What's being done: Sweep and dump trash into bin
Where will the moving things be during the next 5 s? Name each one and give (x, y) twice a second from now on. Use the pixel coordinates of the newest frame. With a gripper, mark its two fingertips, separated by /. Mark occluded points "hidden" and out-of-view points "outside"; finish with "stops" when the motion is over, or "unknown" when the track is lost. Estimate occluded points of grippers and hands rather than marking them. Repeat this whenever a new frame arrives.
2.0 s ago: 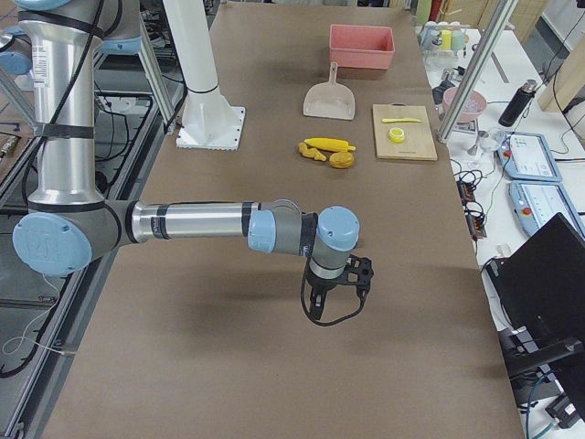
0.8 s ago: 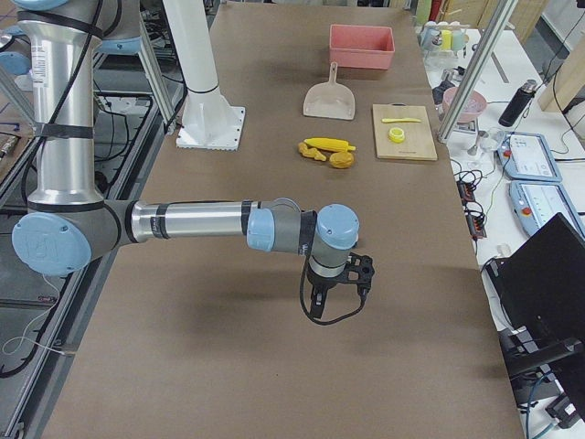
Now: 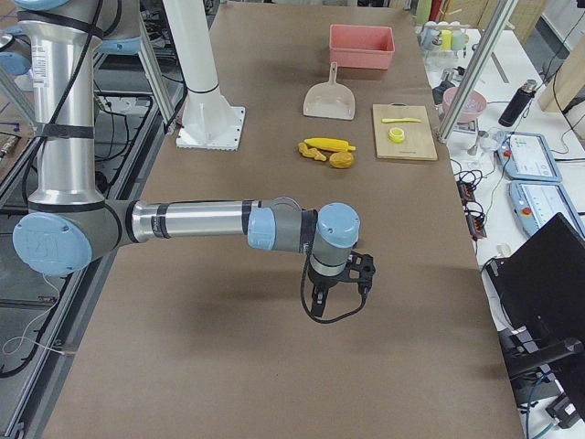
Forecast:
robot's left gripper: outside outside outside outside outside outside outside outside outside/(349, 8) (362, 11)/(349, 17) (358, 32)/(344, 37)

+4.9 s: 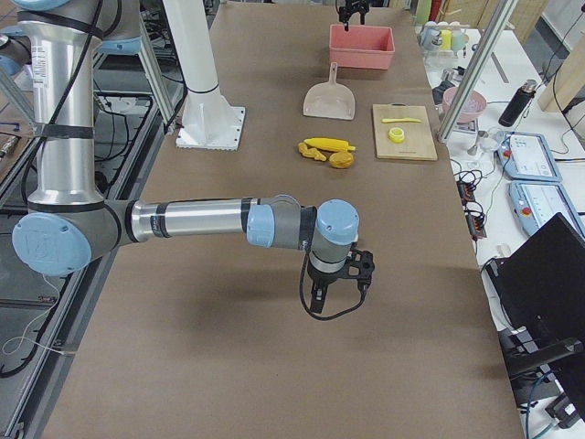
robot's left gripper: (361, 25)/(347, 32) (352, 44)/(337, 49) (349, 49)/(333, 53) (343, 58)/(325, 61) (344, 60)/(326, 63) (344, 65)/(326, 68) (340, 74)/(322, 76) (341, 78)/(323, 79) (339, 82)/(324, 83) (336, 81)/(324, 81) (334, 78)/(321, 78)

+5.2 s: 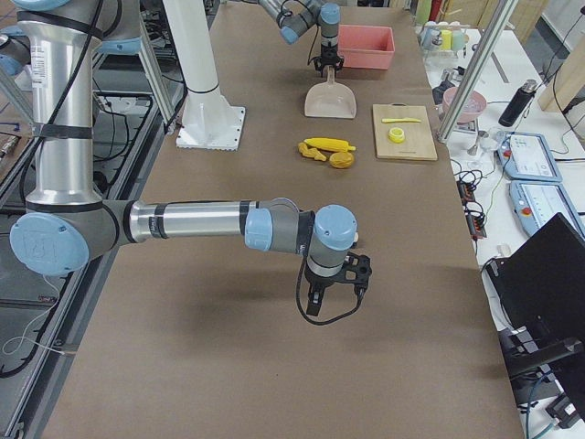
beige dustpan: (330, 96) (331, 96) (332, 95) (336, 93) (338, 91) stops
robot's left gripper: (334, 77)/(321, 78) (335, 77)/(323, 77) (336, 74)/(326, 74) (337, 71)/(331, 71) (338, 68)/(331, 69) stops
robot's right gripper: (318, 277)/(312, 309) (318, 277)/(312, 309) (318, 277)/(312, 308) (317, 277)/(312, 308) (320, 267)/(315, 299) (325, 235)/(321, 266) (324, 219)/(322, 247) (325, 207)/(325, 231) (311, 214)/(310, 237) (306, 216)/(302, 239) (299, 216)/(295, 237)

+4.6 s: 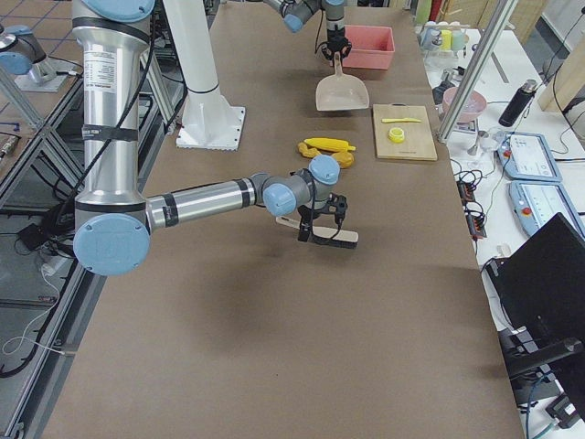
beige dustpan: (342, 89) (342, 89) (342, 89) (345, 91) (343, 96) (337, 104) (334, 109) (330, 113) (325, 117) stops
beige hand brush with black bristles: (324, 233) (324, 233) (324, 233) (329, 226) (333, 215) (331, 201) (323, 187) (316, 179) (309, 177) (310, 174) (312, 171)
robot's left gripper: (340, 66)/(333, 67) (340, 66)/(333, 67) (340, 67)/(333, 68) (341, 67)/(334, 68) (341, 70)/(335, 71) (334, 79)/(327, 80) (331, 83)/(324, 84) (330, 86)/(323, 87) (324, 92)/(318, 93) stops
robot's right gripper: (304, 217)/(301, 239) (297, 217)/(293, 237) (292, 224)/(290, 231) (295, 221)/(294, 227) (302, 207)/(301, 214) (300, 189)/(298, 195) (292, 173)/(291, 179) (284, 167)/(282, 172) (278, 165)/(277, 170) (276, 163)/(275, 168) (276, 157)/(275, 162)

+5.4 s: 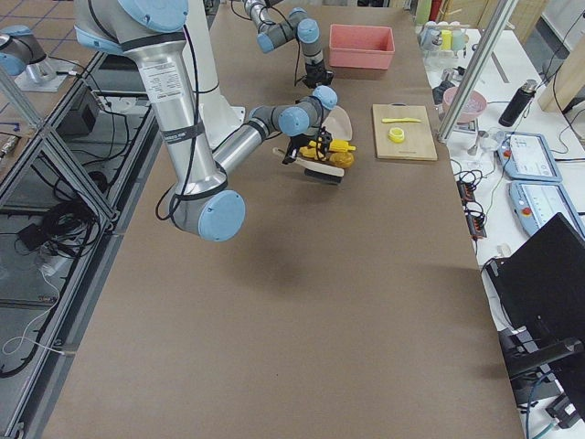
beige hand brush with black bristles: (314, 168) (314, 162) (313, 155) (313, 149) (316, 141) (318, 133) (321, 131) (325, 142) (328, 153) (334, 163) (335, 166)
yellow toy corn cob: (330, 145) (330, 144) (329, 143) (329, 140) (330, 135) (331, 130) stops
robot's right gripper: (285, 159)/(284, 164) (284, 158)/(283, 162) (285, 151)/(284, 156) (283, 143)/(283, 148) (283, 133)/(283, 137) (287, 125)/(286, 129) (293, 124)/(292, 128) (302, 135)/(301, 140) (297, 147)/(296, 152) (305, 163)/(305, 168) (306, 164)/(307, 168)

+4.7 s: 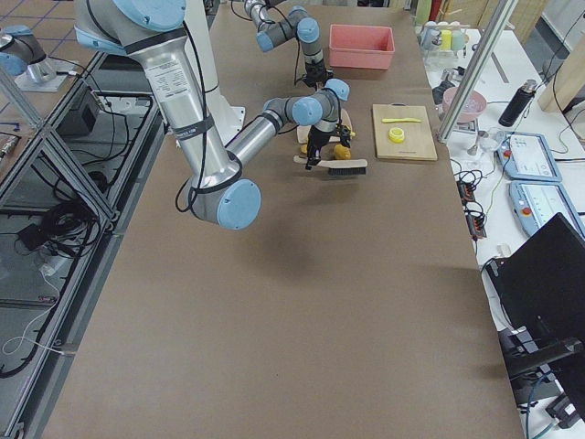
beige hand brush with black bristles: (337, 166) (333, 165) (328, 163) (324, 161) (322, 154) (321, 147) (319, 141) (318, 136) (316, 130) (317, 127) (317, 123)
brown toy potato: (342, 154) (341, 152) (341, 150) (340, 148) (336, 143) (333, 138) (328, 134) (322, 131) (317, 129) stops
robot's right gripper: (306, 165)/(307, 169) (306, 163)/(307, 167) (302, 161)/(303, 165) (295, 161)/(296, 165) (295, 152)/(297, 156) (293, 151)/(295, 155) (291, 143)/(292, 147) (288, 136)/(289, 140) (288, 132)/(289, 136) (292, 129)/(293, 134) (287, 121)/(287, 126)

